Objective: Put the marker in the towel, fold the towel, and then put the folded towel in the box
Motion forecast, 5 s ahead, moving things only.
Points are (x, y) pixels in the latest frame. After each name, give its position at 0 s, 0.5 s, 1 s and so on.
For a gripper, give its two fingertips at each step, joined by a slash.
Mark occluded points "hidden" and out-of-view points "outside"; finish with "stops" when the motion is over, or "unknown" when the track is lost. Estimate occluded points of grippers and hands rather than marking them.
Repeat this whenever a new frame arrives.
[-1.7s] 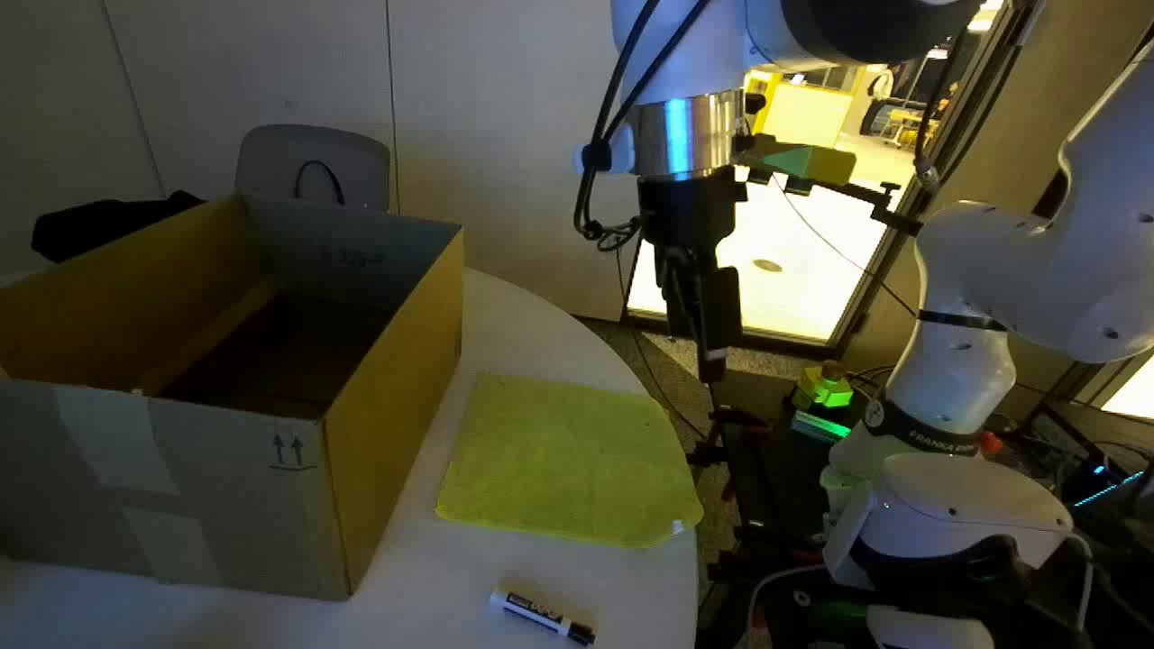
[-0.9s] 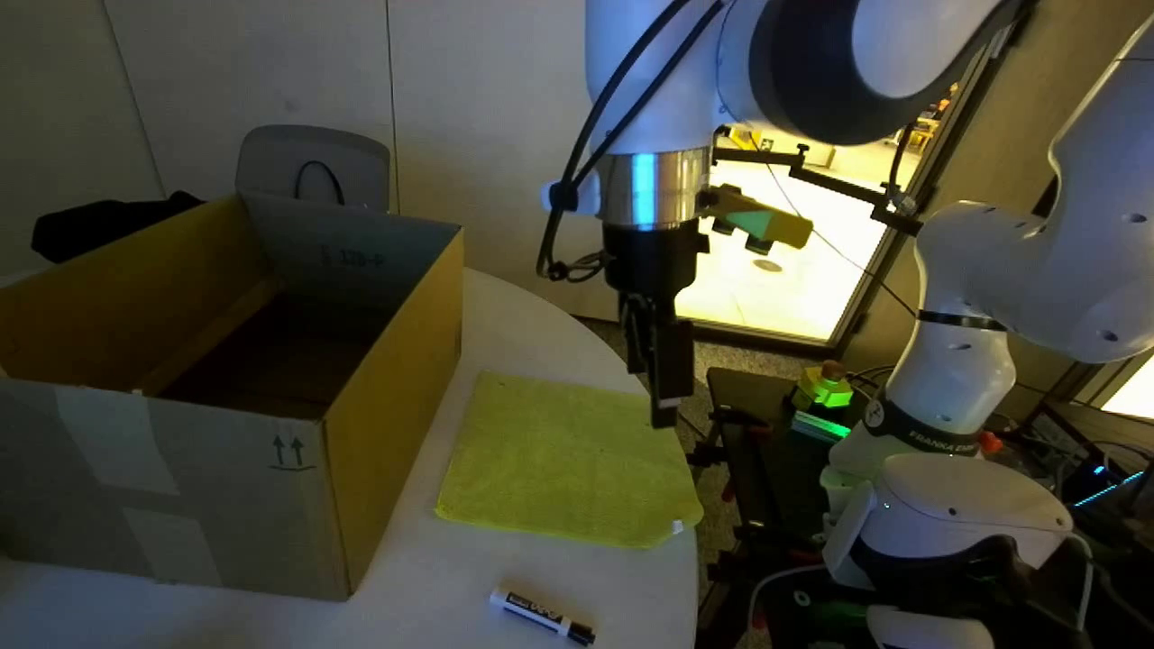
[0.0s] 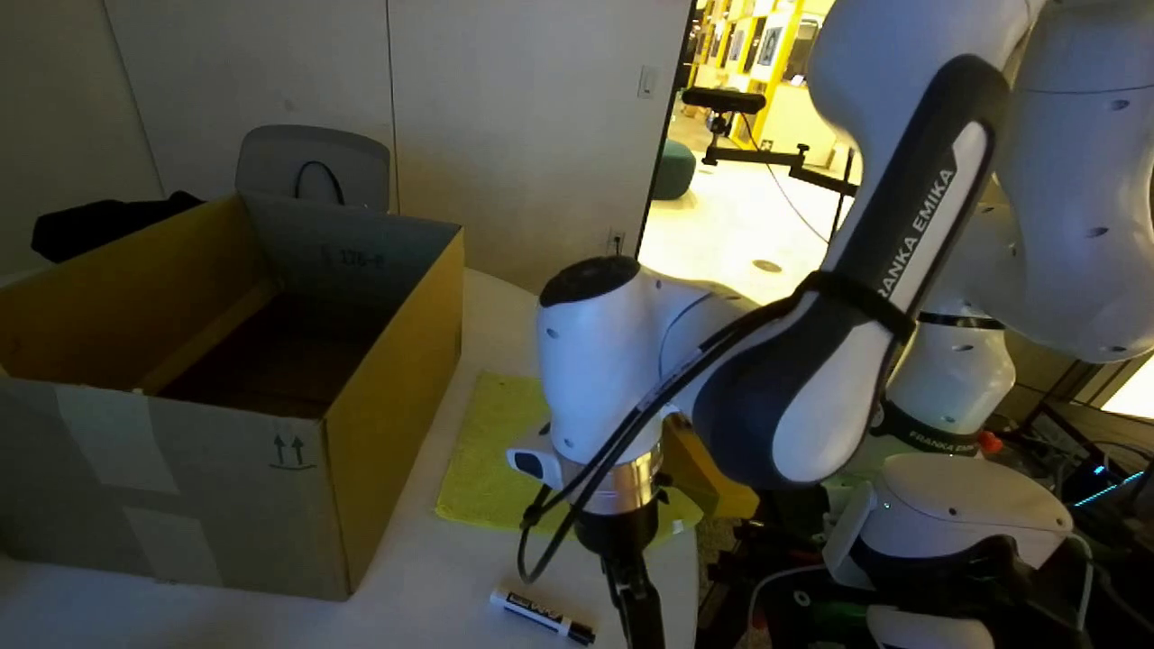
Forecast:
white marker with black cap: (543, 617) (543, 617) (543, 625) (543, 634) (543, 644) (534, 569) (532, 491) (543, 450) (556, 438) (553, 447) (542, 473)
yellow towel: (566, 462) (566, 462) (566, 462) (566, 462) (566, 462) (566, 462) (566, 462) (566, 462) (566, 462) (563, 470) (559, 488)
gripper: (610, 569)/(638, 647) (582, 603)/outside (551, 592)/outside (546, 615)/outside (555, 637)/outside (549, 590)/(548, 607) (549, 487)/(544, 499) (561, 438)/(555, 448) (577, 434)/(572, 444) (574, 436)/(569, 446) (552, 480)/(547, 491)

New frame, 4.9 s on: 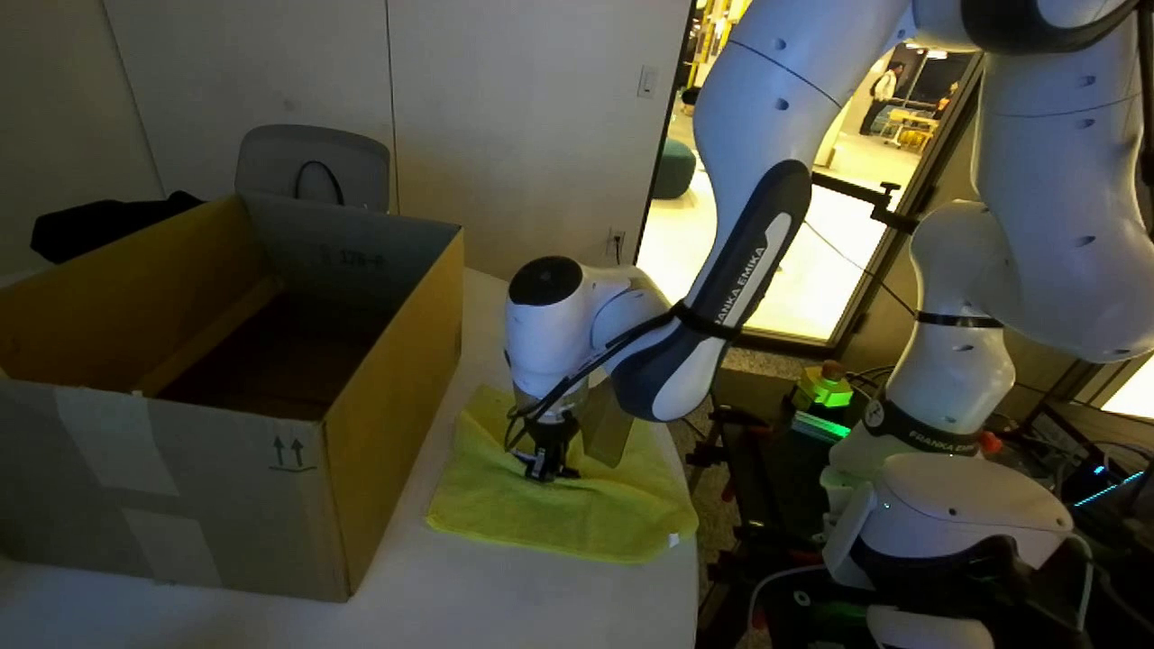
white marker with black cap: (543, 465) (539, 496) (536, 526) (536, 530) (536, 530) (536, 530) (535, 530) (532, 532) (532, 532) (532, 532) hidden
yellow towel: (559, 480) (558, 511) (557, 542) (557, 546) (557, 546) (557, 547) (555, 551) (552, 555) (549, 547) (547, 519) (552, 496)
gripper: (557, 465)/(553, 475) (549, 505)/(544, 520) (565, 495)/(551, 545) (575, 498)/(561, 569) (585, 574)/outside (580, 603)/outside (572, 617)/outside (570, 644)/outside (561, 617)/(561, 617) (553, 511)/(553, 511) (562, 456)/(561, 456)

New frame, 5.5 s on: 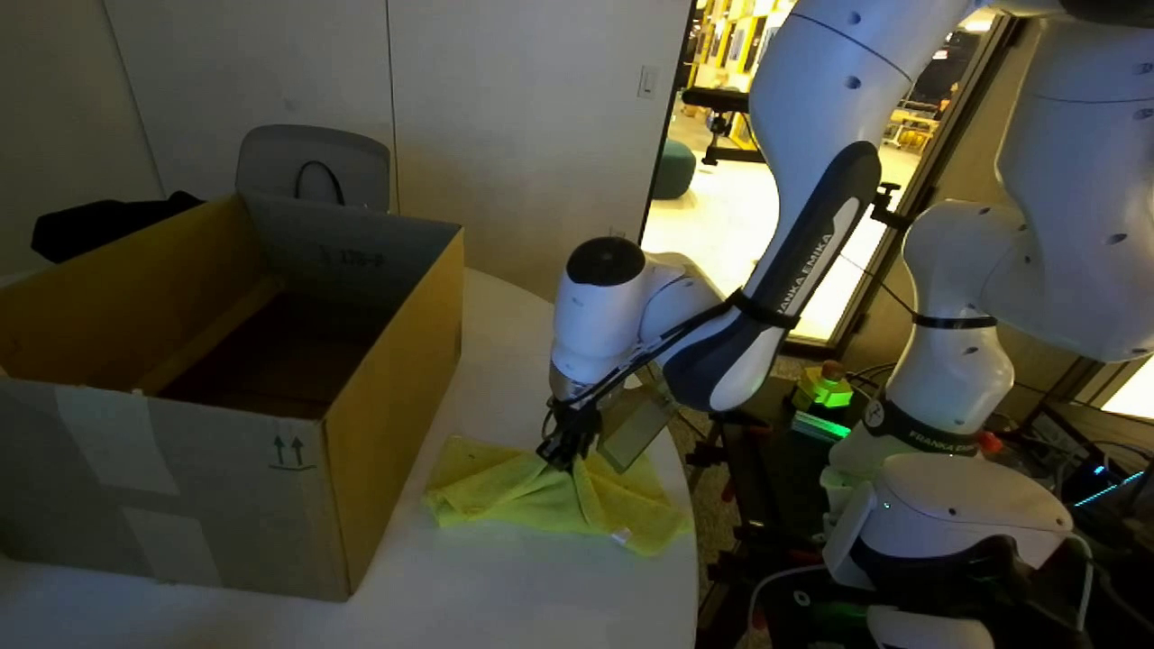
yellow towel: (557, 496) (557, 496) (557, 496) (557, 496) (553, 495) (546, 493) (541, 491) (530, 485) (511, 476) (491, 479) (483, 487)
gripper: (577, 455)/(565, 467) (603, 446)/(572, 484) (652, 446)/(639, 494) (661, 458)/(665, 508) (647, 471)/(656, 520) (637, 484)/(646, 519) (635, 495)/(636, 501) (618, 457)/(619, 460) (584, 430)/(584, 431) (532, 413)/(532, 414) (502, 477)/(500, 480)

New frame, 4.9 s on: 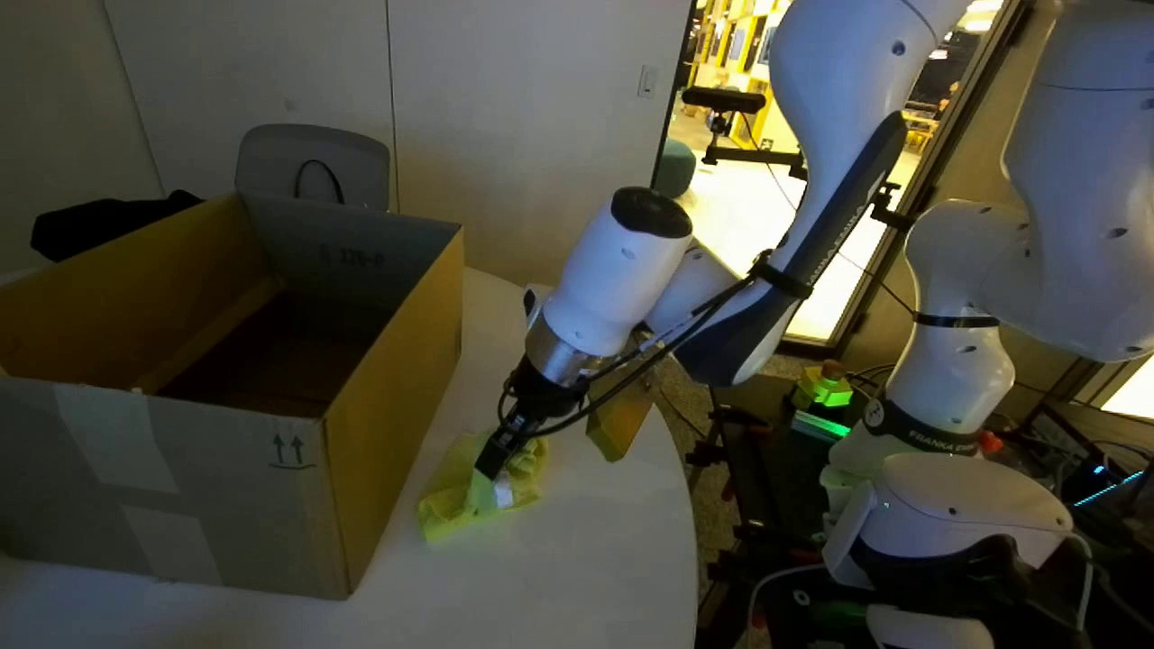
yellow towel: (481, 485) (488, 493) (494, 501) (498, 506) (500, 505) (502, 506) (503, 508) (505, 510) (513, 524) (519, 513) (478, 460)
gripper: (504, 455)/(503, 457) (511, 496)/(492, 520) (519, 466)/(479, 513) (523, 491)/(505, 554) (508, 464)/(498, 523) (499, 463)/(491, 522) (499, 485)/(491, 541) (498, 495)/(496, 530) (506, 522)/(505, 526) (524, 531)/(524, 535) (478, 425)/(477, 428)

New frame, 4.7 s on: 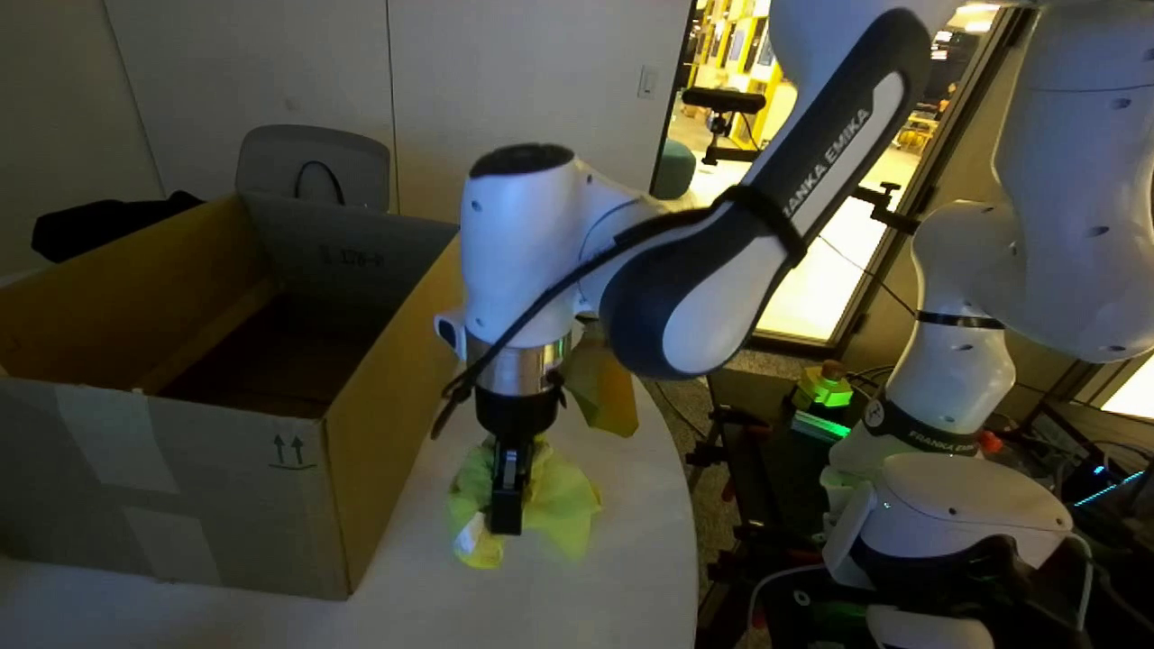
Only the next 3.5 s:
yellow towel: (521, 499) (439, 425) (357, 351) (295, 326) (276, 394) (270, 425) stops
gripper: (513, 497)/(512, 501) (442, 356)/(440, 359) (345, 276)/(341, 277) (317, 333)/(306, 337) (322, 321)/(267, 342) (336, 247)/(255, 269) (464, 231)/(419, 263) (602, 257)/(591, 290)

